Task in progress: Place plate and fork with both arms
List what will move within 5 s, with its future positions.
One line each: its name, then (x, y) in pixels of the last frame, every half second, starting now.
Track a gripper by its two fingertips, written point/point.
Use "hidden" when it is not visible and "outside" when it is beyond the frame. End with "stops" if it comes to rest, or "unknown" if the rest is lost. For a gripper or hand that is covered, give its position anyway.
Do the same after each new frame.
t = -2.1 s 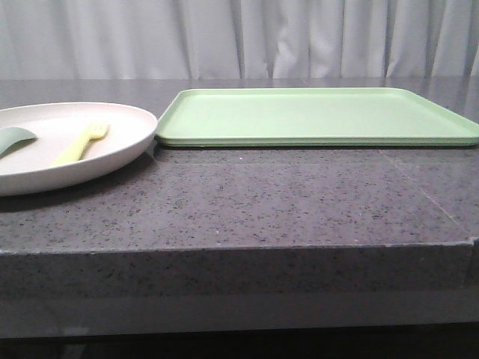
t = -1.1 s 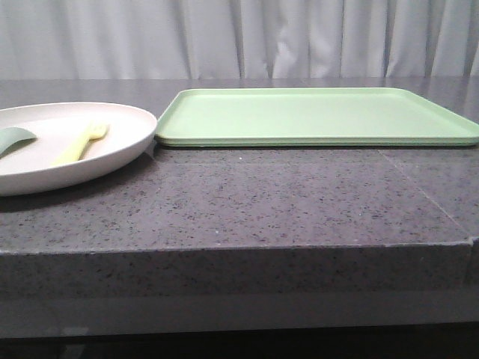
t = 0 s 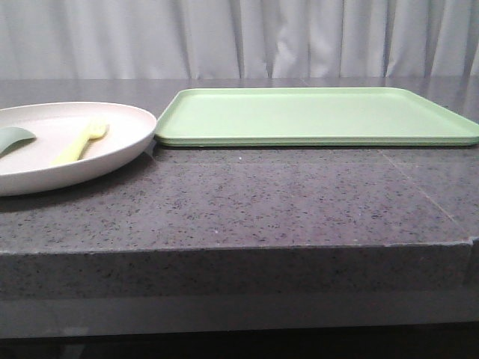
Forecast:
pale pink plate: (69, 147) (69, 147) (69, 147) (69, 147) (69, 147) (69, 147) (69, 147) (70, 147) (67, 147) (64, 134) (85, 69)
yellow fork: (80, 144) (80, 144) (80, 144) (80, 144) (80, 144) (80, 144) (81, 143) (82, 142) (79, 143) (69, 135) (107, 71)
gray-green spoon: (11, 139) (11, 139) (11, 139) (11, 139) (11, 139) (11, 139) (12, 139) (13, 138) (12, 136) (6, 120) (36, 58)

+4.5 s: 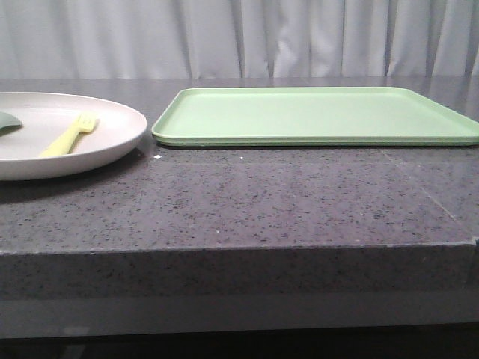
pale pink plate: (64, 135) (84, 70) (164, 43) (299, 73) (302, 87) (303, 101) (306, 105) stops
yellow fork: (69, 137) (105, 73) (200, 42) (325, 76) (325, 91) (324, 104) (328, 106) stops
gray-green spoon: (6, 121) (34, 59) (127, 35) (259, 72) (263, 87) (264, 96) (267, 101) stops
robot's left gripper: outside outside (90, 41)/(92, 39) (218, 82)/(220, 81) (229, 101)/(231, 100) (229, 104)/(236, 100) (226, 108)/(241, 99) (183, 27)/(200, 21) outside outside outside

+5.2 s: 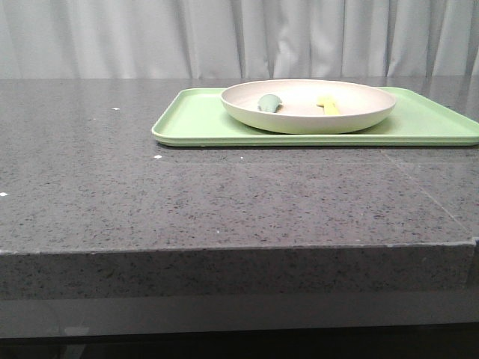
yellow fork: (329, 106) (329, 106) (329, 106) (328, 96) (327, 85) (326, 75) (368, 86) (412, 98) (417, 107) (421, 115) (421, 115)
robot's right gripper: outside (378, 42)/(424, 49) (330, 102)/(370, 107) (331, 122)/(369, 126) (344, 125)/(360, 126) (343, 89)/(359, 91) (424, 69)/(442, 72) (432, 108)/(451, 110) (437, 130)/(455, 131) (442, 95)/(467, 96) outside

